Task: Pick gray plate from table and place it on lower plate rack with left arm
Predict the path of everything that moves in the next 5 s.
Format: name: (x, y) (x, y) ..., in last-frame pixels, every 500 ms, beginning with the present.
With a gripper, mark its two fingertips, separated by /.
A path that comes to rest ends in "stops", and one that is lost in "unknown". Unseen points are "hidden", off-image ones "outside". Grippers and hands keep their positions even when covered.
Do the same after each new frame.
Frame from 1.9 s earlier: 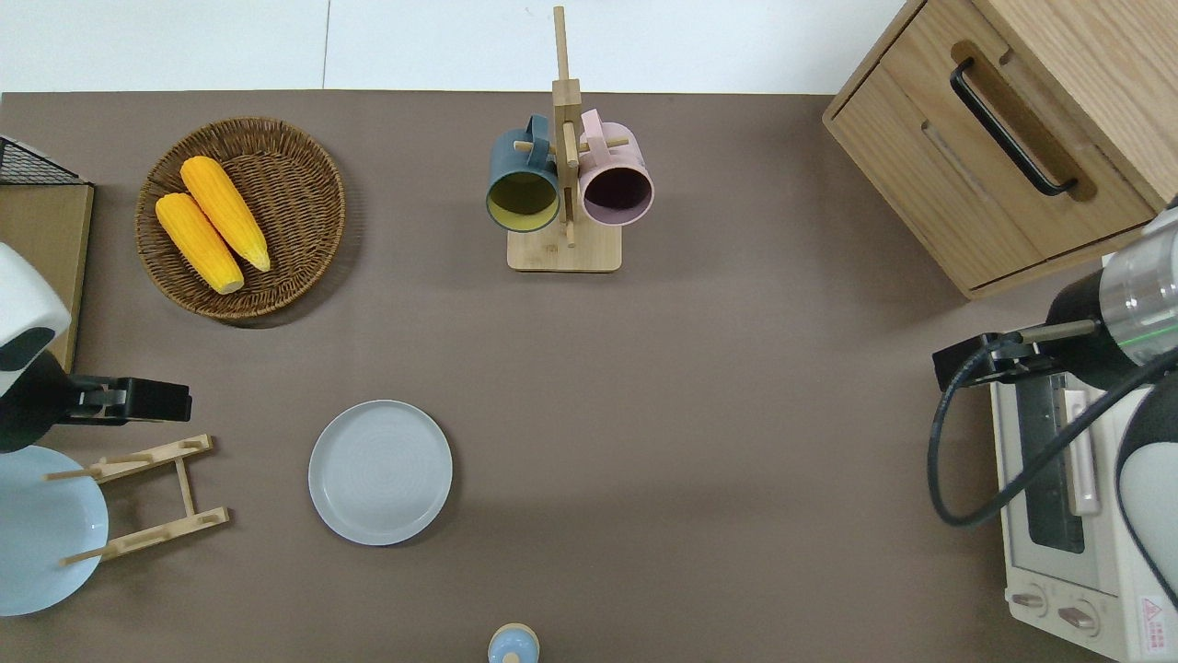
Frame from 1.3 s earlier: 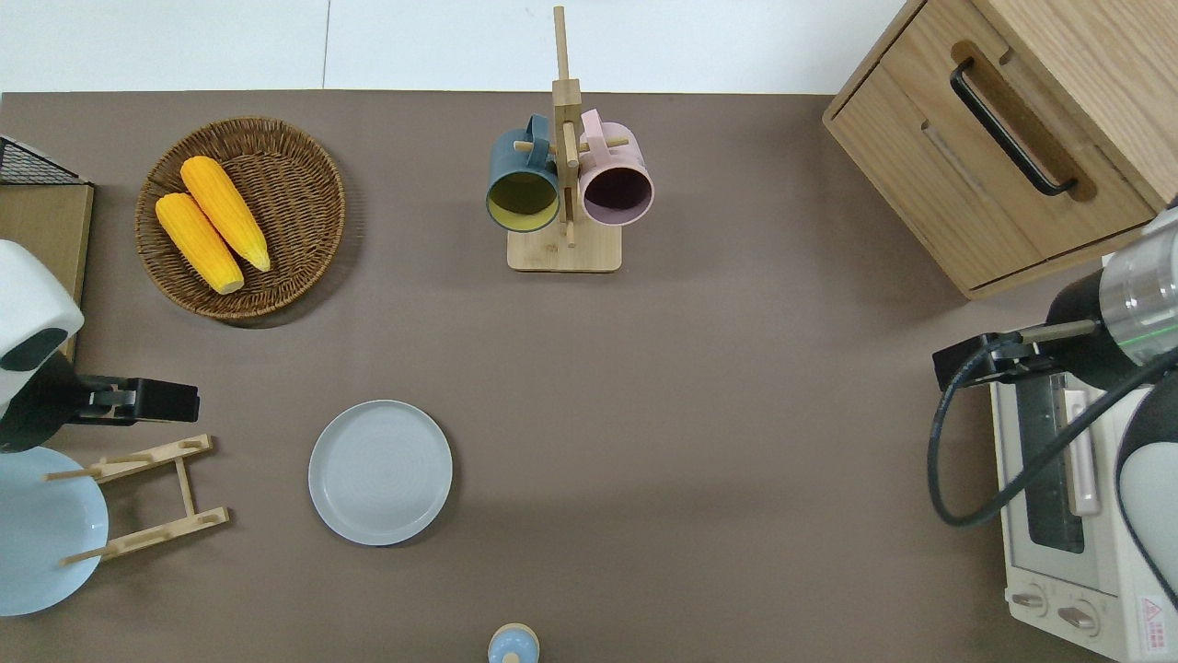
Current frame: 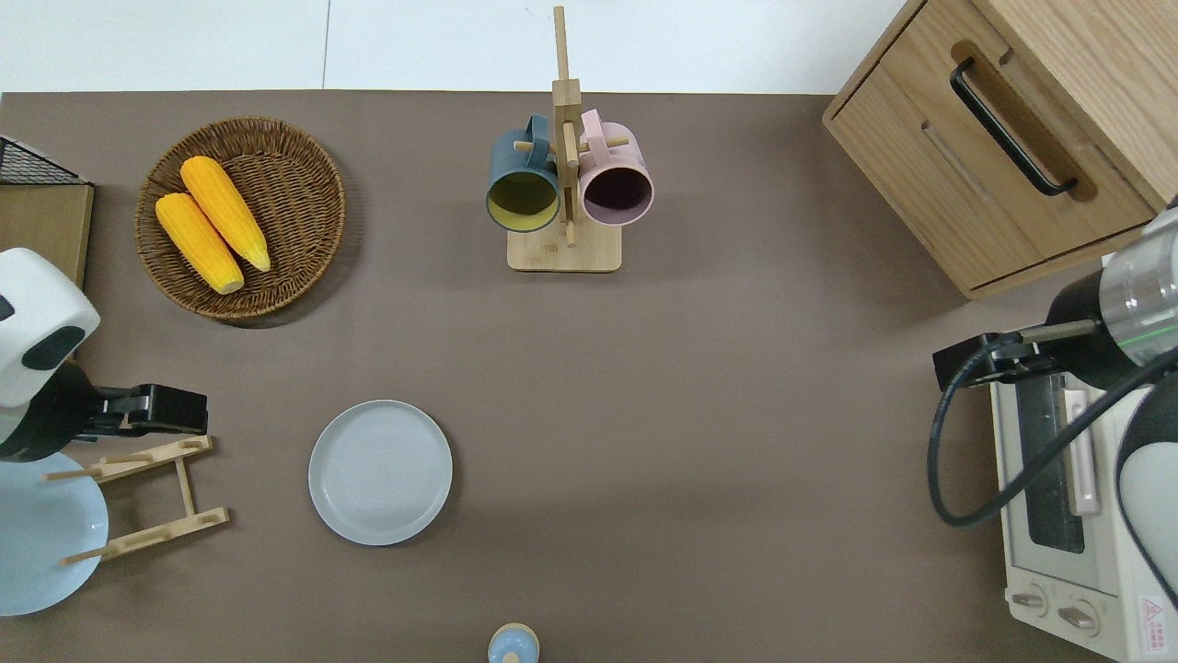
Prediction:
robot's left gripper: (201, 424)/(99, 431) (220, 446)/(122, 454) (244, 464)/(151, 474) (276, 463)/(194, 474) (307, 470)/(232, 479) (329, 478)/(259, 485) (346, 478)/(280, 485) (357, 483)/(293, 488) (334, 484)/(320, 485) (328, 481)/(325, 481) (321, 464)/(318, 464)

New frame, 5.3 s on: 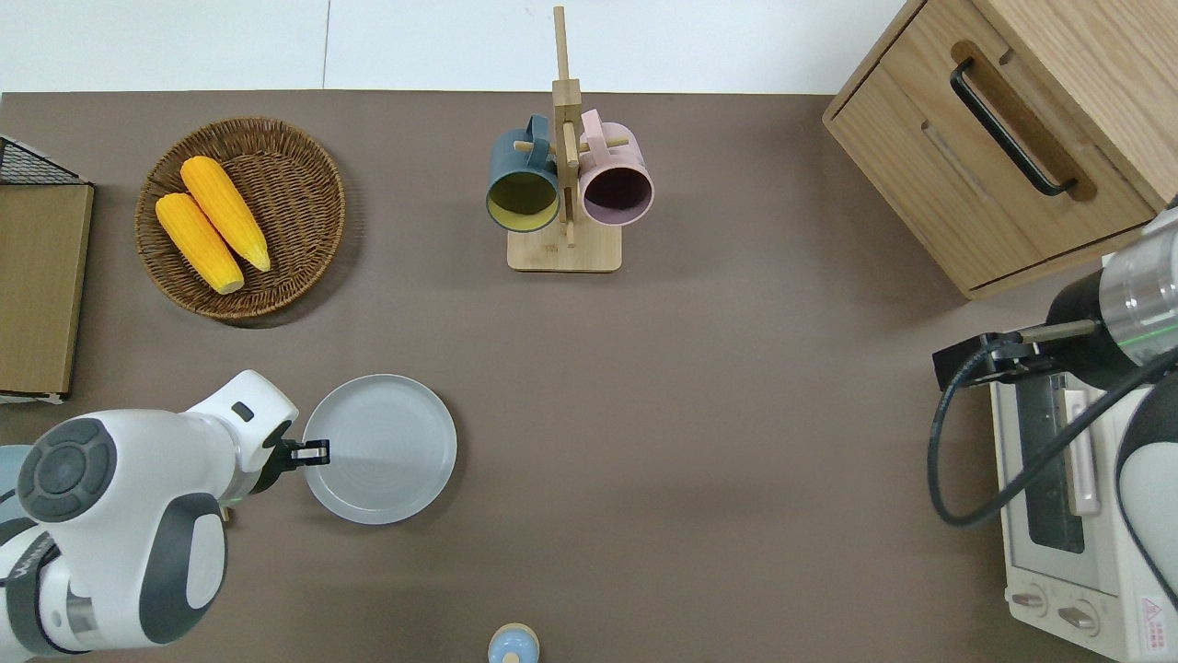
gray plate: (379, 449) (354, 446) (328, 446) (296, 463) (217, 484) (131, 506) (84, 513) (68, 510) (92, 510) (117, 503) (129, 495)
robot's left gripper: (311, 455)/(308, 455) (280, 446)/(277, 446) (241, 451)/(237, 451) (211, 463)/(208, 463) (121, 482)/(116, 482) (23, 504)/(18, 504) outside outside (12, 501)/(7, 500) (43, 491)/(38, 490) (56, 482)/(46, 481)

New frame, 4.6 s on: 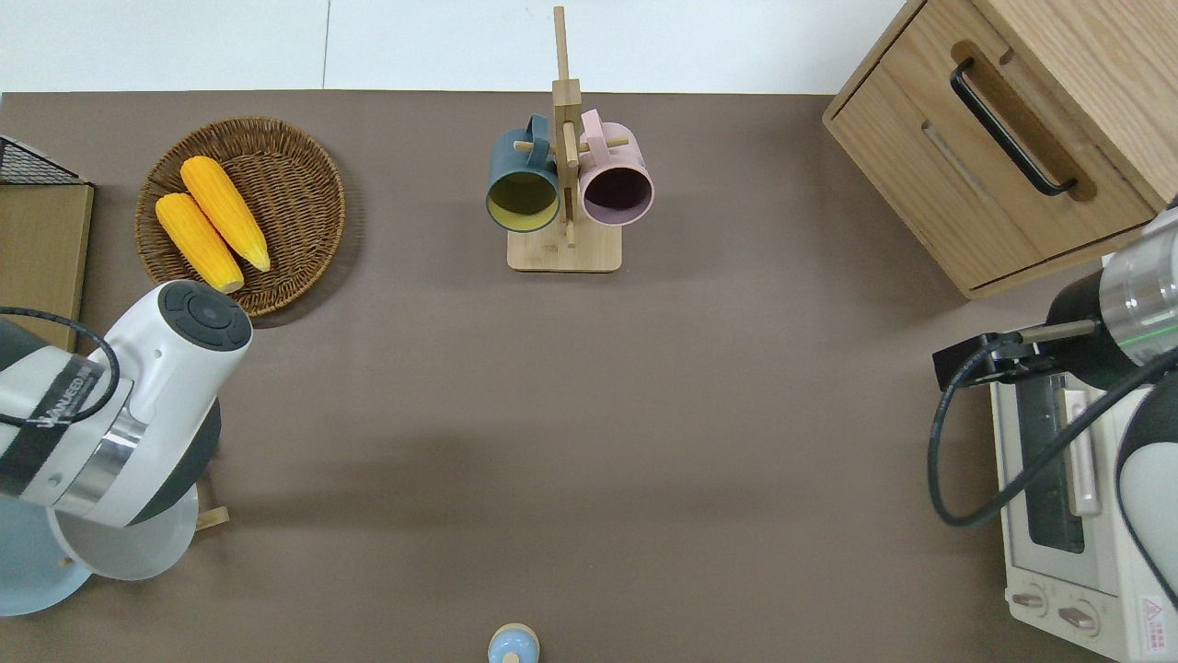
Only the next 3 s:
robot's left gripper: (47, 488)/(43, 487) (60, 482)/(42, 480) (90, 482)/(8, 476) (126, 477)/(24, 473) (203, 442)/(103, 447) (235, 395)/(136, 402) (216, 378)/(113, 377)

